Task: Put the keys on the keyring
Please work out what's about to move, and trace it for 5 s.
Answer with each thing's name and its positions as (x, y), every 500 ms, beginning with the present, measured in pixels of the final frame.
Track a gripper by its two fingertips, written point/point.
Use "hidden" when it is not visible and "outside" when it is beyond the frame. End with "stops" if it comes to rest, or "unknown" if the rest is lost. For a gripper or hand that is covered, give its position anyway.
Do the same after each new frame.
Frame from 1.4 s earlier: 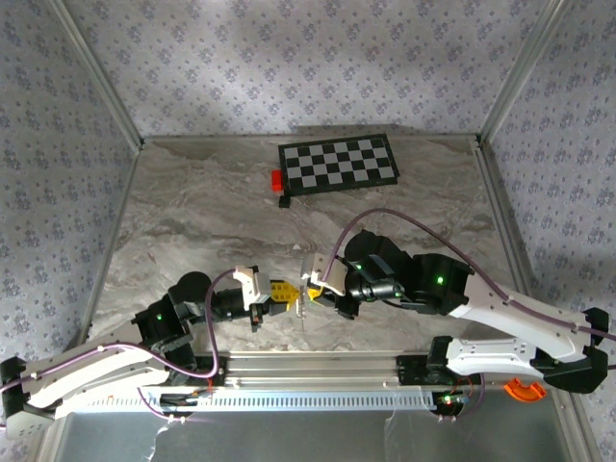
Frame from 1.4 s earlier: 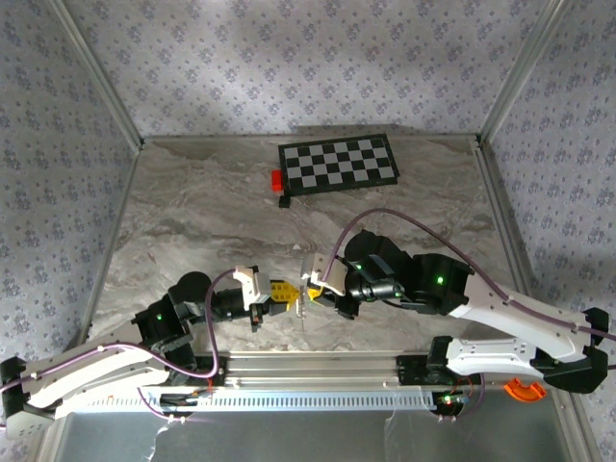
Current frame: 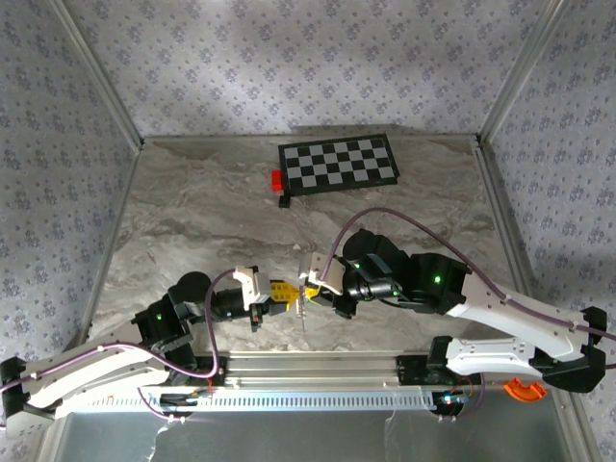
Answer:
metal keyring holder: (302, 309) (301, 309) (298, 312) (299, 313) (298, 310) (297, 306) (297, 302) (295, 294) (295, 293) (296, 297) (298, 300)
robot's left gripper: (298, 292)/(298, 292) (298, 292)/(298, 292) (296, 293)/(296, 294) (297, 293)/(297, 293) (295, 291)/(295, 291) (294, 286)/(294, 286) (293, 281)/(293, 281) (288, 269)/(288, 269) (288, 270)/(289, 270) (291, 278)/(291, 278) (295, 279)/(295, 279)
robot's right gripper: (307, 292)/(308, 292) (307, 293)/(307, 292) (305, 295)/(305, 295) (303, 297)/(303, 297) (302, 295)/(302, 295) (306, 299)/(308, 288) (309, 298)/(315, 275) (307, 294)/(316, 262) (309, 290)/(318, 258) (305, 291)/(311, 261) (300, 294)/(304, 271)

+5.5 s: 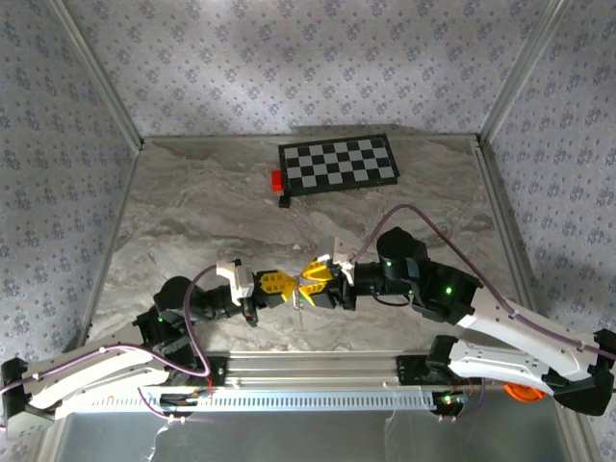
metal keyring holder: (298, 301) (299, 301) (300, 302) (304, 303) (312, 303) (318, 302) (317, 303) (312, 304) (306, 305) stops
key with green tag: (300, 294) (301, 294) (302, 294) (306, 293) (314, 290) (320, 288) stops
robot's left gripper: (295, 280)/(295, 280) (295, 280)/(295, 280) (297, 281)/(297, 281) (295, 273)/(298, 284) (289, 267)/(296, 281) (305, 275)/(309, 284) (311, 282)/(312, 284) stops
robot's right gripper: (300, 289)/(302, 276) (301, 285)/(302, 279) (301, 284)/(302, 281) (309, 284)/(309, 284) (318, 274)/(318, 274) (316, 278)/(316, 277) (315, 282)/(315, 282) (314, 287)/(314, 286) (317, 296)/(319, 283) (318, 297)/(321, 278) (318, 290)/(318, 285)

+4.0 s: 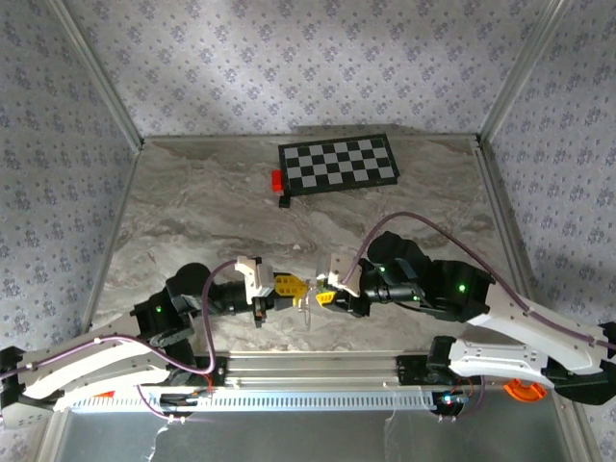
metal keyring holder: (306, 305) (305, 304) (303, 304) (304, 303) (313, 300) (311, 310) (309, 307) (312, 310) (315, 308) stops
key with green tag: (320, 286) (320, 286) (320, 286) (319, 287) (318, 293) (317, 299) (316, 301) (315, 302) (320, 302) (324, 302) (326, 304)

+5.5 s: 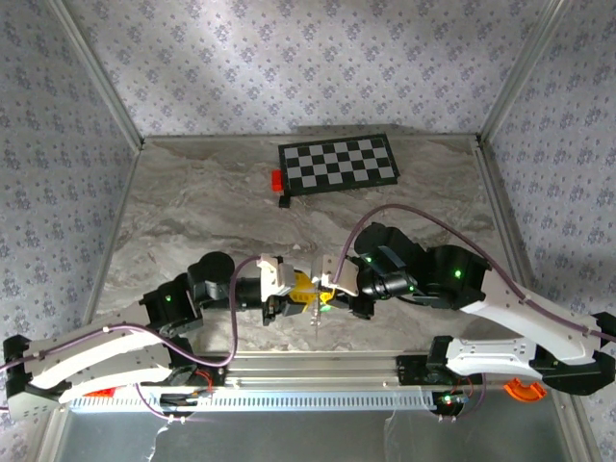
robot's left gripper: (314, 285)/(316, 294) (316, 292)/(316, 292) (317, 292)/(317, 292) (316, 292)/(316, 292) (316, 290)/(316, 290) (315, 290)/(315, 290) (312, 289)/(312, 289) (303, 280)/(305, 292) (311, 283)/(313, 293) (318, 283)/(319, 290) (318, 284)/(319, 289)

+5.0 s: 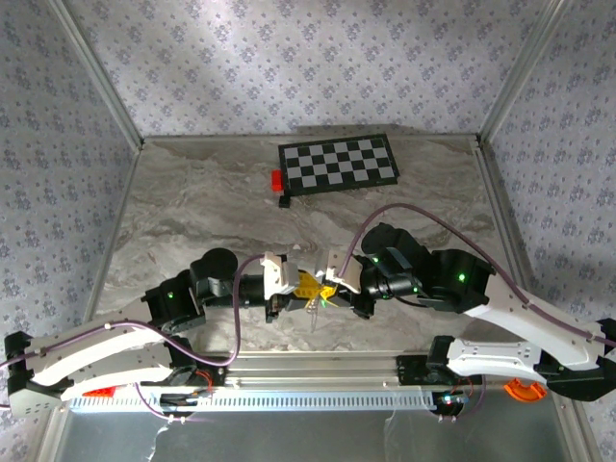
metal keyring holder: (314, 309) (318, 310) (320, 316) (324, 314) (328, 311) (331, 308) (321, 306) stops

